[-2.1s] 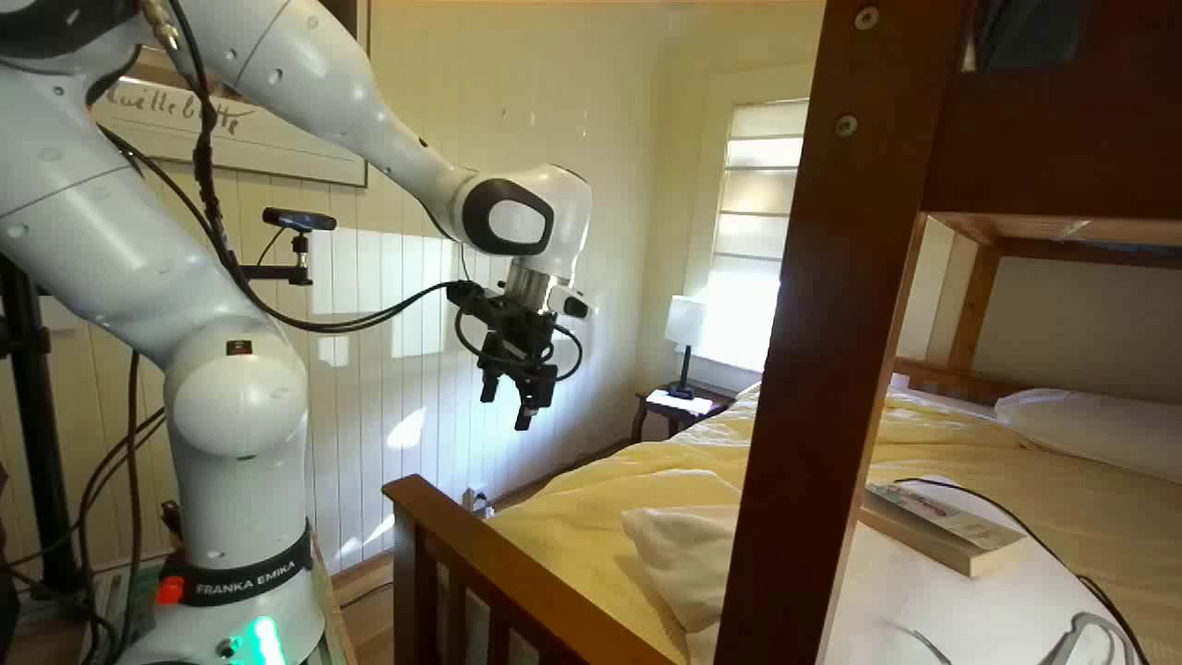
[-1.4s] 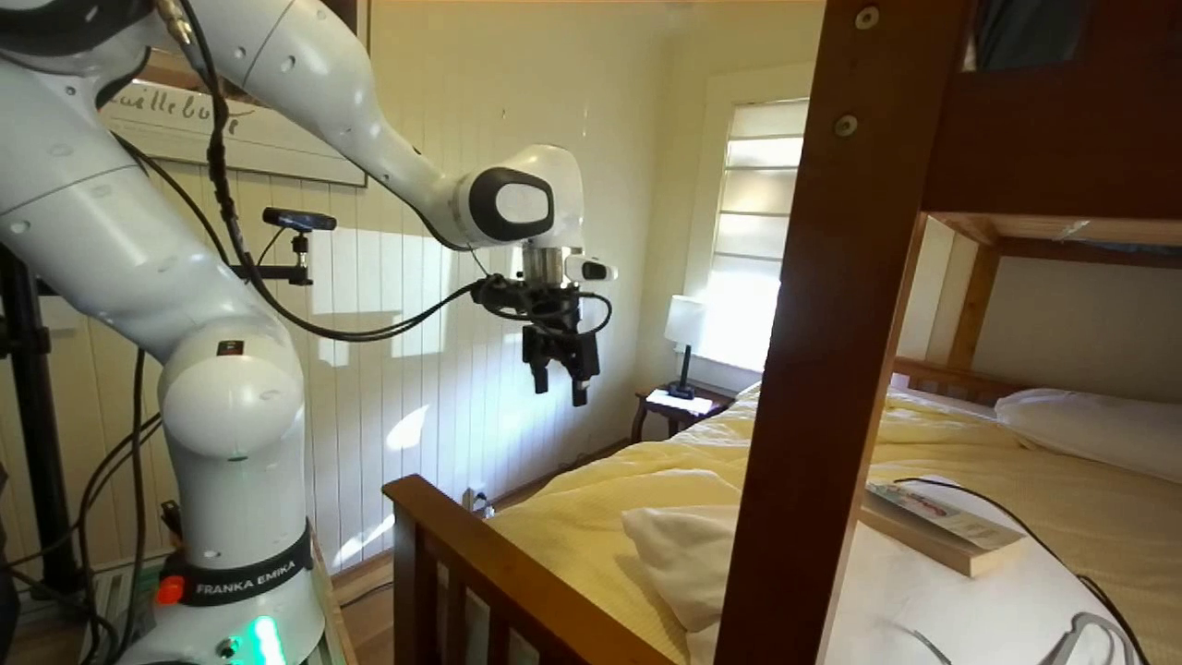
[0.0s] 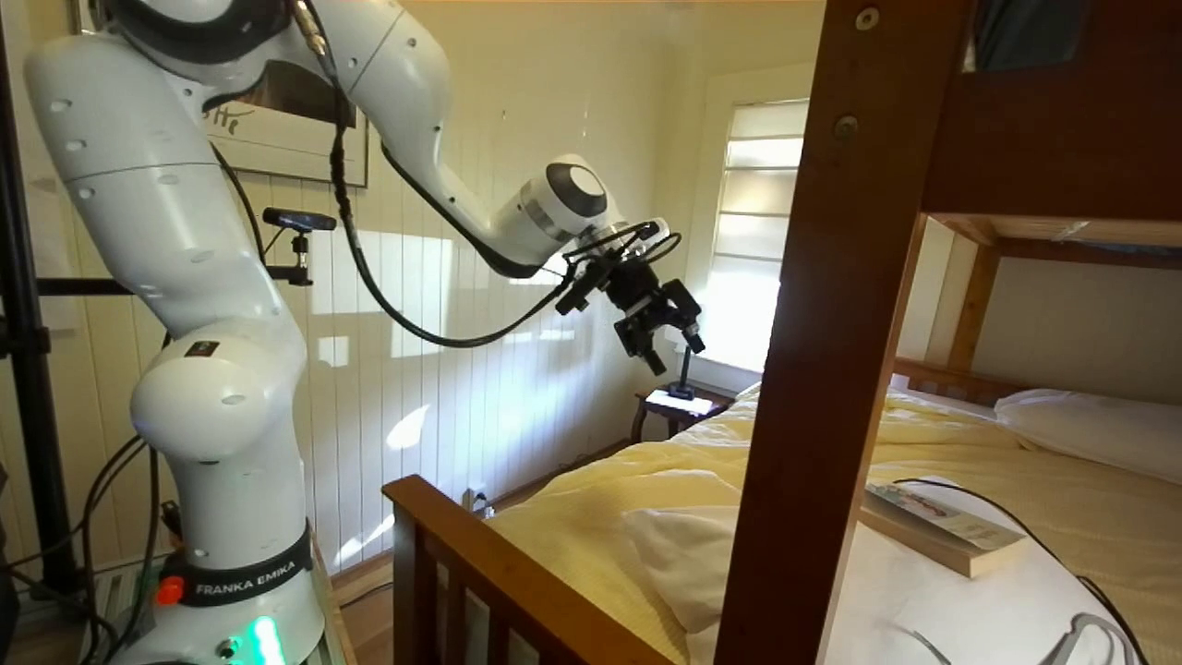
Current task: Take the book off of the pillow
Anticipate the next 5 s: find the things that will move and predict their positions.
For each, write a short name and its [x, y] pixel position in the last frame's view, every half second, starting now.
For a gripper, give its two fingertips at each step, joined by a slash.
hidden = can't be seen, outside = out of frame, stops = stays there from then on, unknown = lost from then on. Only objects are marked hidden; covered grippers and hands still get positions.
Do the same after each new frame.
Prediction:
gripper: [701, 351]/[665, 372] [779, 362]/[745, 400] [809, 412]/[773, 448] [807, 417]/[776, 453] [819, 444]/[801, 475] [832, 449]/[813, 479] [851, 479]/[826, 506] [868, 477]/[842, 507] [858, 467]/[832, 499] [859, 476]/[826, 508] [872, 465]/[838, 499]

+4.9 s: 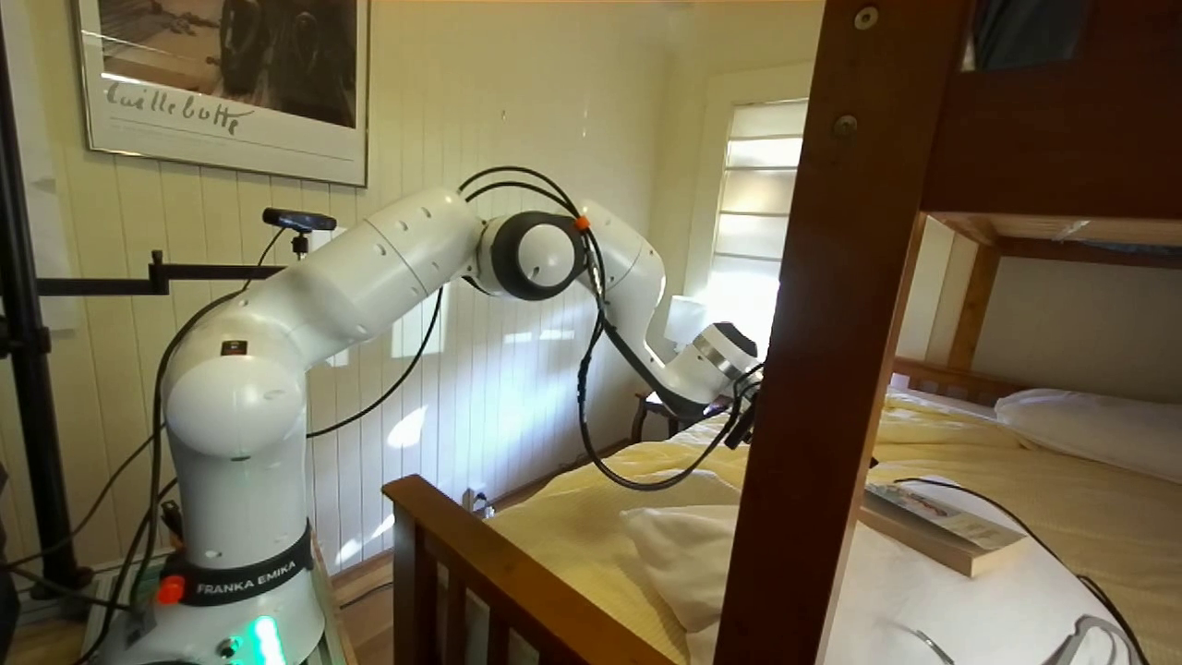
paperback book: [936, 525] [936, 525] [946, 522] [948, 525] [947, 526] [937, 511] [876, 461] hidden hidden [774, 423] [726, 445]
gripper: [872, 465]/[838, 498] [872, 479]/[840, 513] [899, 453]/[872, 491] [905, 450]/[879, 488] [901, 484]/[881, 510] [900, 482]/[893, 491] [862, 429]/[855, 436] [786, 373]/[777, 377] [774, 384]/[764, 388] [757, 390]/[747, 393] [711, 417]/[701, 419]

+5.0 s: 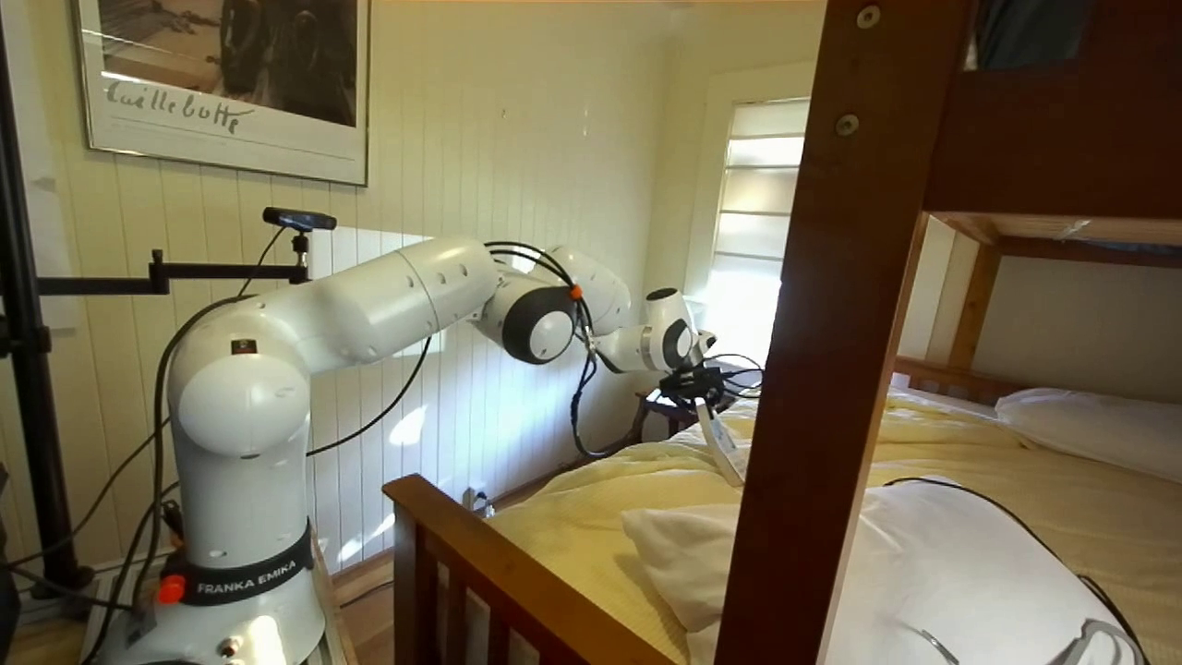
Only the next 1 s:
gripper: [711, 417]/[701, 419] [692, 418]/[672, 419] [698, 377]/[665, 378]

